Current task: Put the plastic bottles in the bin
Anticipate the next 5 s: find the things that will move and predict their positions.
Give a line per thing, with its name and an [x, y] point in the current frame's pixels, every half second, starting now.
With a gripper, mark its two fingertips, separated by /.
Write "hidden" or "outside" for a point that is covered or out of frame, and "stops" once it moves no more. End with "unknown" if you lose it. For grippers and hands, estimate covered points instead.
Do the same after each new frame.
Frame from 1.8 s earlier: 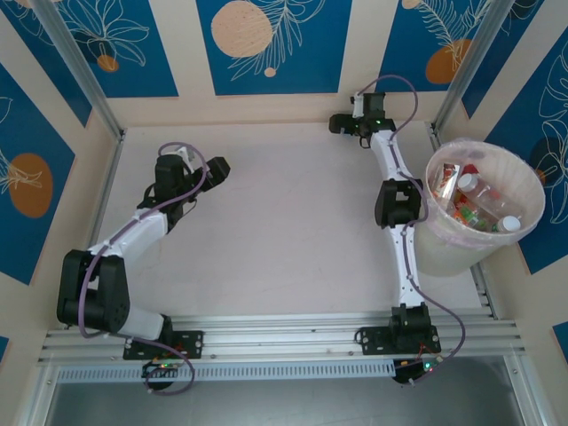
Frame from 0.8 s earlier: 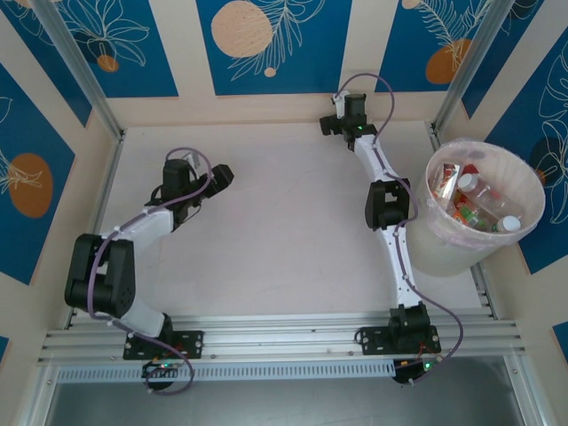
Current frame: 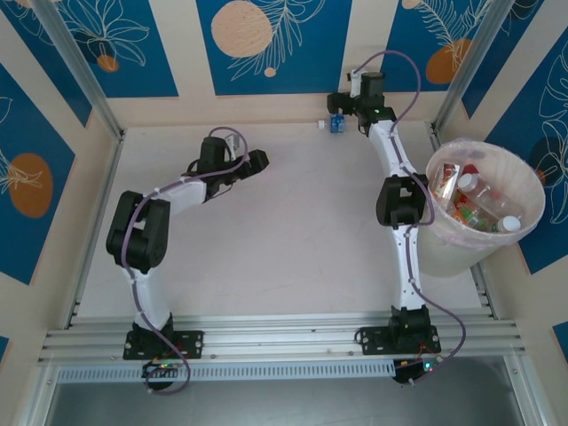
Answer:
clear plastic bottle with blue label: [341, 123] [340, 122] [324, 120] [322, 120] [320, 120] [312, 121] [290, 127] [281, 133] [281, 134] [283, 133] [289, 135]
robot's left gripper: [247, 170]/[267, 160] [250, 168]/[270, 159] [251, 166]/[271, 156] [252, 162]/[272, 152] [252, 162]/[272, 151] [259, 155]/[277, 144] [260, 149]/[278, 137] [256, 153]/[274, 139] [254, 140]/[277, 128] [257, 146]/[278, 134] [271, 144]/[292, 138]
robot's right gripper: [333, 99]/[359, 96] [342, 122]/[365, 127] [306, 137]/[324, 134] [320, 113]/[344, 113] [330, 123]/[352, 128] [316, 111]/[336, 112] [284, 139]/[296, 132] [285, 117]/[305, 111] [279, 136]/[297, 135] [275, 142]/[289, 144] [285, 126]/[304, 131]

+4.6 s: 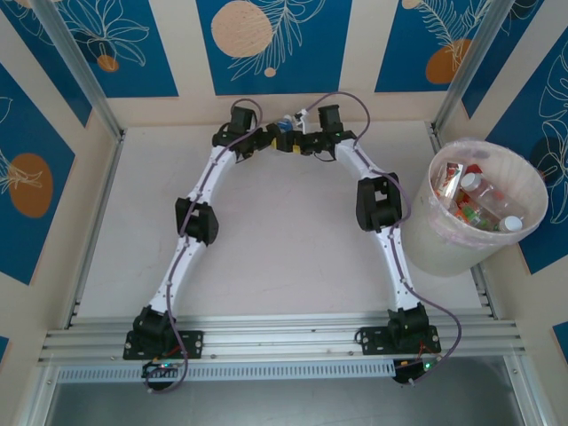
clear plastic bottle with blue label: [283, 132] [290, 136] [298, 140] [304, 142] [304, 148] [303, 182] [305, 197] [340, 168] [408, 144] [456, 166] [503, 189]
robot's left gripper: [259, 148]/[279, 137] [274, 146]/[294, 141] [293, 150]/[308, 149] [300, 154]/[317, 155] [283, 140]/[302, 138] [258, 132]/[281, 126] [247, 117]/[274, 114] [218, 114]/[248, 112] [213, 146]/[239, 140] [219, 153]/[245, 146] [220, 153]/[246, 146]
robot's right gripper: [271, 145]/[283, 147] [293, 114]/[313, 123] [298, 133]/[314, 149] [302, 139]/[313, 150] [300, 144]/[311, 152] [299, 192]/[317, 196] [295, 206]/[315, 206] [312, 169]/[330, 167] [451, 152]/[477, 162] [487, 180]/[500, 202] [494, 179]/[502, 214]

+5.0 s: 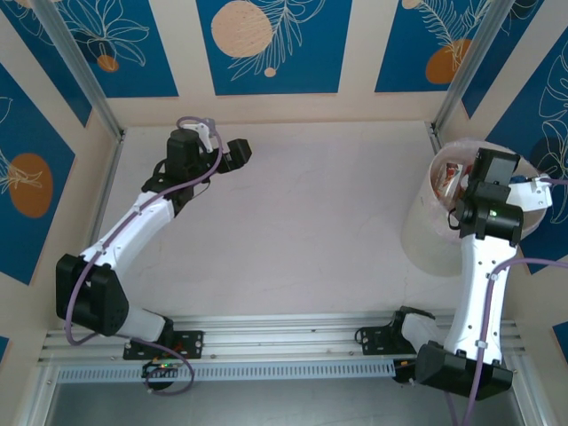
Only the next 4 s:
clear plastic bottle with blue label: [503, 189] [502, 201] [502, 197] hidden hidden hidden [485, 208] [489, 206] [491, 209]
robot's left gripper: [220, 153]/[246, 146] [223, 154]/[248, 146] [224, 153]/[250, 145] [226, 157]/[251, 149] [219, 156]/[245, 147] [210, 157]/[237, 148] [150, 181]/[183, 169] [137, 219]/[167, 208] [163, 212]/[193, 210]
robot's right gripper: [494, 179]/[502, 214] [478, 162]/[493, 203] [493, 159]/[518, 195] [455, 148]/[481, 178] [458, 159]/[484, 191] [438, 145]/[470, 170] [347, 178]/[375, 171] [351, 203]/[378, 200] [354, 201]/[380, 197]

